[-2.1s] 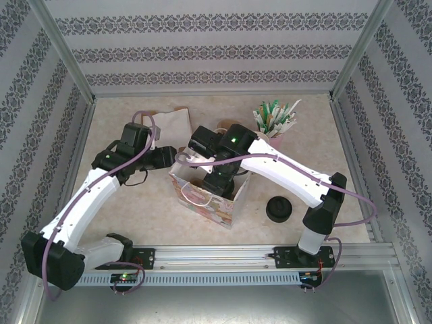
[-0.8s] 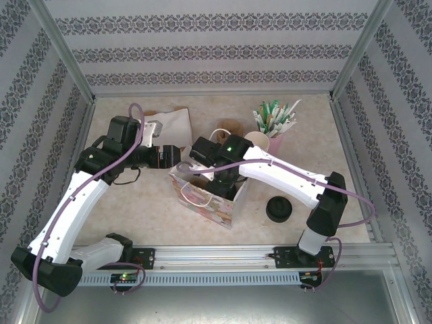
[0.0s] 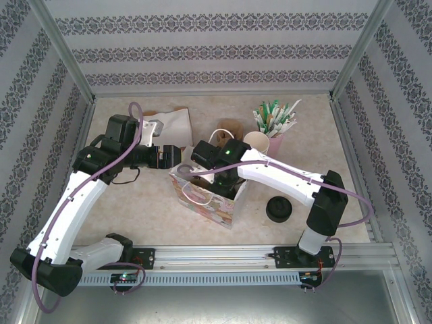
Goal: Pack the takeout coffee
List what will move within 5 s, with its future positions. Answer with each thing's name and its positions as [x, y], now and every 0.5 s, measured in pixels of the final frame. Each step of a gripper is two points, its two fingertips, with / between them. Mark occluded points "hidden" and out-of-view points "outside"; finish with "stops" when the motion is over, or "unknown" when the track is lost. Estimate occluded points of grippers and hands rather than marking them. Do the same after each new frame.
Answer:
patterned paper bag: [210, 186] [210, 187] [210, 187] [210, 188] [209, 188] [211, 189] [219, 190] [215, 188] [210, 184] [205, 180] [204, 172]
coffee cup with black lid: [222, 191] [222, 192] [222, 192] [222, 192] [222, 192] [224, 193] [228, 195] [224, 191] [218, 185] [213, 174] [215, 160]
brown pulp cup carrier: [211, 192] [211, 192] [211, 192] [211, 192] hidden hidden hidden hidden [209, 186] [203, 178] [200, 164]
robot's left gripper: [164, 155]/[182, 156] [167, 159]/[184, 160] [166, 160]/[183, 161] [166, 160]/[181, 161] [165, 159]/[181, 161] [166, 159]/[181, 161] [166, 160]/[181, 161] [164, 158]/[180, 160] [161, 156]/[177, 157] [155, 148]/[174, 149] [156, 140]/[176, 147]
robot's right gripper: [216, 200]/[225, 186] [217, 202]/[225, 189] [216, 204]/[225, 190] [216, 205]/[225, 191] [216, 206]/[224, 192] [202, 199]/[211, 186] [208, 203]/[217, 190] [211, 194]/[222, 181] [204, 182]/[216, 171] [202, 172]/[215, 160] [205, 155]/[220, 145]

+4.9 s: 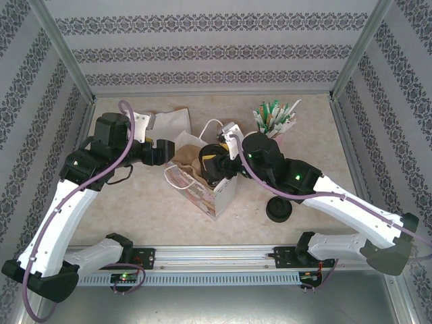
patterned paper bag: [203, 174] [205, 166] [207, 163] [210, 163] [213, 166] [215, 167] [219, 169] [221, 170] stops
coffee cup with black lid: [215, 162] [214, 154] [216, 150] [219, 150] [224, 151] [225, 152] [227, 159] [229, 164] [227, 167] stops
brown pulp cup carrier: [200, 167] [200, 155] [202, 148] [206, 146] [210, 147] [212, 148] [215, 154] [217, 159] [216, 162] stops
robot's left gripper: [154, 142]/[174, 147] [166, 133]/[184, 150] [168, 130]/[186, 147] [164, 124]/[185, 133] [162, 122]/[183, 129] [164, 128]/[183, 133] [160, 128]/[183, 133] [166, 130]/[187, 136] [171, 134]/[191, 140] [176, 137]/[194, 144] [176, 140]/[194, 146]
robot's right gripper: [205, 158]/[220, 147] [206, 146]/[221, 137] [208, 143]/[224, 134] [212, 145]/[228, 136] [217, 146]/[233, 137] [218, 147]/[235, 138] [220, 156]/[236, 145] [221, 162]/[236, 150] [219, 164]/[233, 153] [218, 167]/[232, 156] [218, 168]/[233, 156]

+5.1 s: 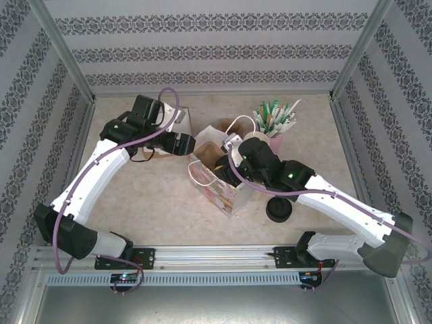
coffee cup with black lid: [228, 170] [231, 182] [232, 186] stops
brown pulp cup carrier: [217, 165] [220, 180] stops
white wrapped straw: [285, 118] [285, 118] [285, 118] [285, 118] [285, 118] [285, 118] [285, 118] [285, 118] [285, 118] [285, 115] [286, 106]
robot's left gripper: [176, 140]/[193, 146] [177, 139]/[193, 145] [177, 140]/[193, 145] [179, 142]/[191, 146] [180, 142]/[190, 146] [179, 141]/[190, 145] [174, 140]/[191, 146] [159, 138]/[181, 143] [156, 149]/[177, 151] stops
robot's right gripper: [218, 168]/[234, 156] [220, 169]/[237, 155] [221, 161]/[229, 156] [221, 170]/[228, 165] [224, 171]/[230, 167] [220, 165]/[231, 159] [228, 150]/[244, 142] [283, 122]/[304, 119] [294, 105]/[315, 110] [292, 101]/[300, 104] [301, 85]/[302, 85]

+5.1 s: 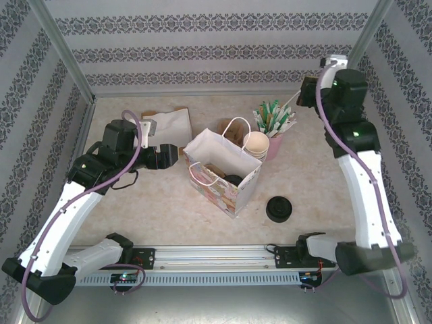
white wrapped straw: [286, 105] [260, 127] [233, 149] [227, 164] [226, 175] stops
white paper napkin: [167, 131] [167, 131] [167, 131] [167, 131] [167, 131] [167, 131] [167, 131] [168, 130] [171, 114] [169, 105] [163, 102]
robot's left gripper: [156, 151]/[176, 152] [149, 148]/[170, 148] [147, 148]/[167, 147] [152, 147]/[170, 145] [156, 138]/[170, 134] [160, 126]/[174, 124] [162, 135]/[172, 133] [168, 133]/[169, 133] [159, 108]/[160, 108] [151, 109]/[152, 109] [143, 88]/[144, 88]
robot's right gripper: [307, 79]/[308, 79] [316, 92]/[317, 91] [239, 130]/[240, 129] [218, 146]/[235, 135] [250, 137]/[271, 128] [256, 146]/[277, 136] [256, 147]/[277, 138] [259, 149]/[280, 139] [250, 157]/[271, 134] [212, 157]/[227, 127] [176, 156]/[191, 126]

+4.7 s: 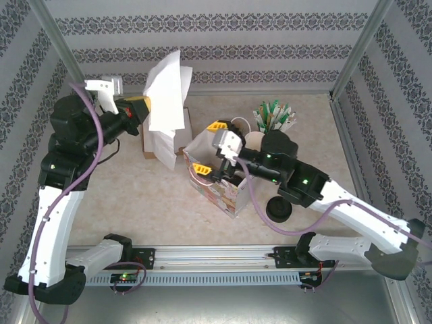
white paper napkin: [166, 106] [161, 99] [161, 100] [190, 122] [205, 130] [209, 125] [218, 132] [225, 142] [220, 142] [218, 144] [217, 146]
robot's left gripper: [148, 99]/[149, 100] [145, 86]/[145, 86] [147, 94]/[147, 94] [187, 118]/[187, 118] [203, 127]/[203, 127] [210, 131]/[211, 131] [208, 128]/[213, 130] [169, 119]/[185, 124] [172, 126]/[189, 129] stops
robot's right gripper: [194, 163]/[207, 131] [168, 149]/[181, 125] [179, 124]/[180, 123] [189, 131]/[196, 120] [201, 138]/[219, 113] [208, 137]/[225, 115] [218, 134]/[219, 133] [234, 141]/[235, 141] [228, 141]/[229, 140] [221, 140]/[222, 140] [223, 138]/[223, 138]

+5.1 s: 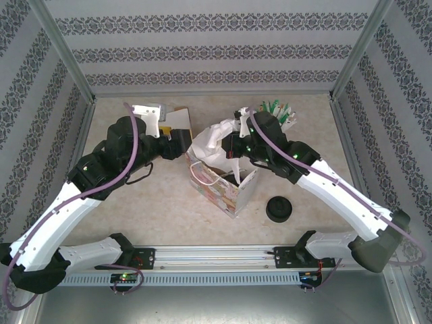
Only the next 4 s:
white paper napkin: [217, 146] [216, 153] stops
robot's left gripper: [172, 130]/[190, 132] [173, 132]/[191, 134] [173, 133]/[190, 136] [172, 136]/[189, 138] [148, 134]/[172, 137] [103, 153]/[131, 144] [100, 171]/[125, 162] [109, 165]/[133, 158] [124, 150]/[148, 149]
robot's right gripper: [222, 139]/[223, 139] [218, 155]/[219, 155] [215, 162]/[223, 157] [210, 154]/[224, 145] [241, 138]/[262, 128] [292, 134]/[321, 138] [288, 153]/[313, 157] [285, 152]/[309, 155] [282, 148]/[306, 149]

